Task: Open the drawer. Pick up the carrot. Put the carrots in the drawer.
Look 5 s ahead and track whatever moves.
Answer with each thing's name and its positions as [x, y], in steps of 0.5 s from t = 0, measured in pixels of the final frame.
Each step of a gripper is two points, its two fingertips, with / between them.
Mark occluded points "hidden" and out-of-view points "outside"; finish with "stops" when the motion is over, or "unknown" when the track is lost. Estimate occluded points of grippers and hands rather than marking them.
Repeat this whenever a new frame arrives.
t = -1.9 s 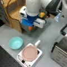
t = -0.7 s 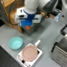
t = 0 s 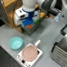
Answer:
orange toy carrot: [28, 25] [29, 27] [29, 27] [29, 25] [30, 24] [31, 23] [33, 21] [34, 21] [33, 20] [32, 19] [32, 23]
gripper: [25, 25]/[29, 24] [26, 27]/[29, 25] [26, 27]/[29, 25] [26, 26]/[29, 24] [27, 25]/[30, 23] [29, 24]/[31, 22] [31, 22]/[33, 20] [31, 21]/[34, 19] [30, 21]/[33, 19] [30, 20]/[33, 18] [30, 20]/[33, 18]

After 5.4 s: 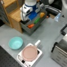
gripper: [29, 21]/[33, 17] [28, 21]/[34, 17] [28, 20]/[35, 16] [29, 18]/[37, 15] [32, 17]/[41, 15] [35, 17]/[44, 18] [38, 19]/[47, 21] [39, 20]/[48, 23] [41, 22]/[49, 26] [42, 23]/[50, 27] [43, 23]/[51, 27]

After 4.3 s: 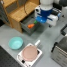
orange toy carrot: [31, 26] [31, 26] [31, 26] [31, 26] [31, 26] [31, 26] [31, 26] [30, 25] [29, 25] [28, 24] [27, 23]
gray drawer: [33, 21] [33, 21] [33, 21] [33, 21] [33, 21] [33, 21] [33, 20] [32, 20] [32, 19] [31, 19] [30, 18]
green toy cucumber: [37, 21] [37, 21] [37, 21] [37, 21] [37, 21] [37, 21] [37, 20] [36, 20] [35, 19] [34, 18] [33, 18]
gripper: [42, 23]/[49, 26] [43, 23]/[50, 27] [43, 23]/[51, 27] [43, 23]/[50, 27] [42, 23]/[49, 27] [42, 23]/[48, 27] [41, 23]/[48, 27] [40, 22]/[46, 26] [39, 21]/[46, 25] [38, 20]/[45, 24] [37, 19]/[43, 23]

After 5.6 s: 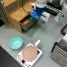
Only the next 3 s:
gripper: [36, 18]/[43, 22] [35, 18]/[42, 22] [35, 18]/[42, 22] [36, 19]/[43, 23] [36, 18]/[44, 22] [38, 18]/[46, 22] [38, 19]/[45, 23]

